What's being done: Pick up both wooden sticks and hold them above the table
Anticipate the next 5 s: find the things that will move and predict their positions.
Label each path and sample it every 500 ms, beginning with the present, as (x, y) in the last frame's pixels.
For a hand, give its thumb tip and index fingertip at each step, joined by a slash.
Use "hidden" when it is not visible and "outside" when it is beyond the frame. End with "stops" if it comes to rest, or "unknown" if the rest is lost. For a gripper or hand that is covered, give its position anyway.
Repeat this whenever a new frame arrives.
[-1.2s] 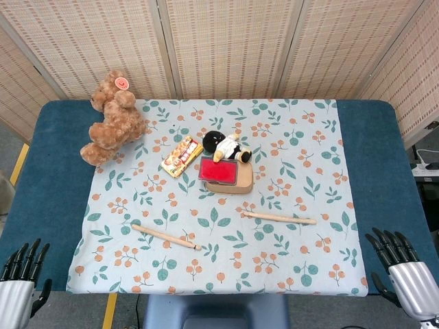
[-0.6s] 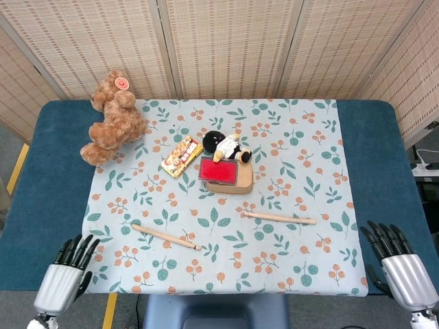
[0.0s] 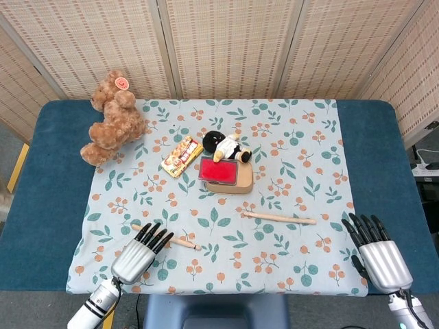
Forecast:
wooden stick with black mark: (166, 237) (166, 237) (165, 239) (162, 240) (161, 236) (155, 230) (146, 227) (145, 228) (142, 228) (139, 228) (139, 224)
plain wooden stick: (280, 218) (280, 218) (280, 218) (280, 218) (280, 218) (280, 218) (280, 218) (280, 218) (280, 220) (280, 224) (272, 225)
left robot hand: (155, 256)/(172, 234) (157, 247)/(169, 231) (155, 246)/(164, 231) (153, 244)/(161, 231) (151, 241)/(158, 228) (145, 234)/(150, 222) (135, 230)/(140, 220) (134, 231)/(139, 221) (132, 231)/(137, 221) (129, 230)/(133, 220) (131, 228)/(135, 217)
right robot hand: (353, 256)/(343, 220) (345, 252)/(334, 217) (345, 252)/(334, 217) (345, 252)/(334, 217) (337, 248)/(326, 215) (315, 238)/(305, 212) (298, 229)/(290, 211) (295, 225)/(289, 209) (293, 226)/(289, 211) (290, 228)/(287, 214) (286, 230)/(281, 215)

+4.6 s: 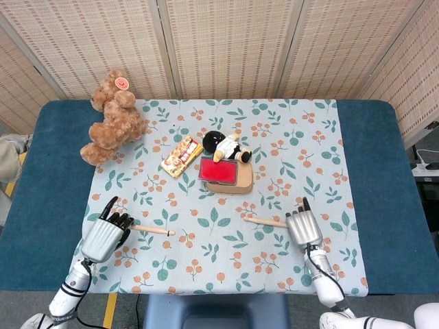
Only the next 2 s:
wooden stick with black mark: (139, 228) (139, 223) (151, 221) (173, 224) (179, 225)
plain wooden stick: (280, 224) (270, 225) (254, 230) (239, 235) (239, 233)
left robot hand: (129, 230)/(133, 220) (132, 227)/(135, 217) (144, 226)/(147, 215) (163, 229)/(165, 218) (168, 231)/(171, 220)
right robot hand: (290, 228)/(287, 214) (285, 230)/(280, 216) (272, 235)/(266, 220) (257, 239)/(252, 225) (255, 238)/(250, 224)

